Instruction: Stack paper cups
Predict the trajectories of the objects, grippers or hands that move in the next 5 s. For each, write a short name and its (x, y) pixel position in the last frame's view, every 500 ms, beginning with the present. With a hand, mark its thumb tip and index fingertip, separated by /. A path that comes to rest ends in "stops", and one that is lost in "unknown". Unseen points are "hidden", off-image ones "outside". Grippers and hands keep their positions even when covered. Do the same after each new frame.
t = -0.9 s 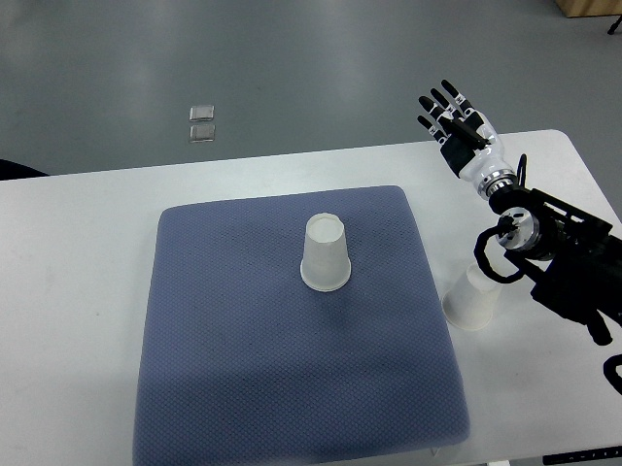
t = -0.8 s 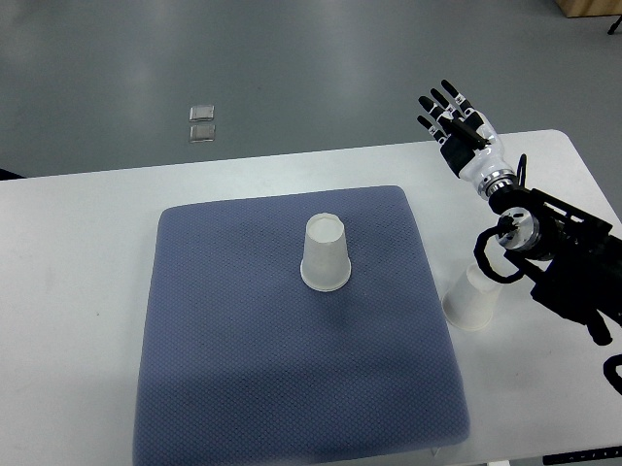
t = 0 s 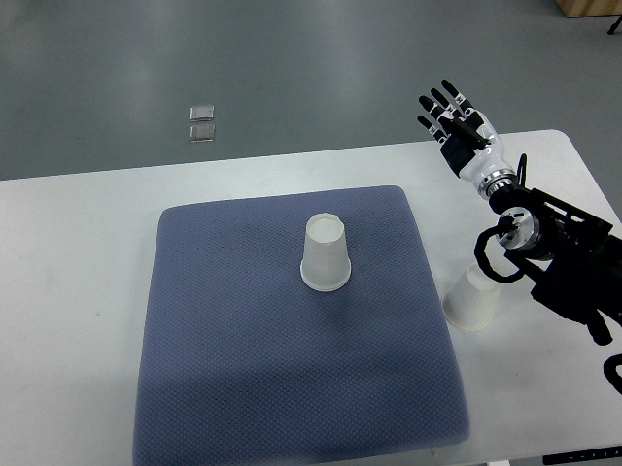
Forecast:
white paper cup: (472, 296) (472, 296) (472, 296) (472, 296) (472, 296) (472, 296) (473, 297) (473, 297) (474, 290) (477, 259) (435, 208)
black and white robot hand: (421, 99)/(444, 83) (441, 86)/(464, 55) (462, 73)/(484, 27) (486, 187)/(459, 140) (505, 282)/(438, 236) (504, 297)/(439, 254) (501, 311)/(438, 272) (494, 313)/(440, 282) (493, 304)/(448, 281) (496, 272)/(452, 252) (458, 218)/(408, 203)

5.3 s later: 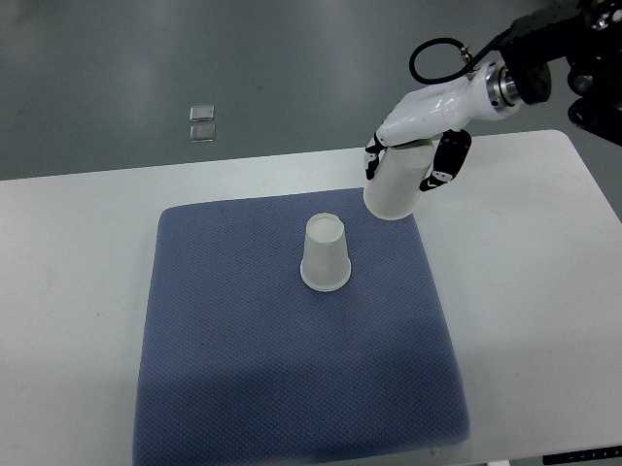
white paper cup: (398, 181) (332, 201) (333, 208) (333, 216) (329, 224) (327, 238) (326, 249) stops
black and white robot hand: (423, 187)/(369, 177) (358, 205)/(304, 199) (357, 215)/(306, 208) (358, 222)/(306, 215) (353, 228)/(301, 219) (355, 226)/(289, 209) (353, 209)/(278, 176) (343, 130)/(302, 76) (352, 65)/(362, 10) (377, 78)/(400, 43) (394, 91)/(419, 67)

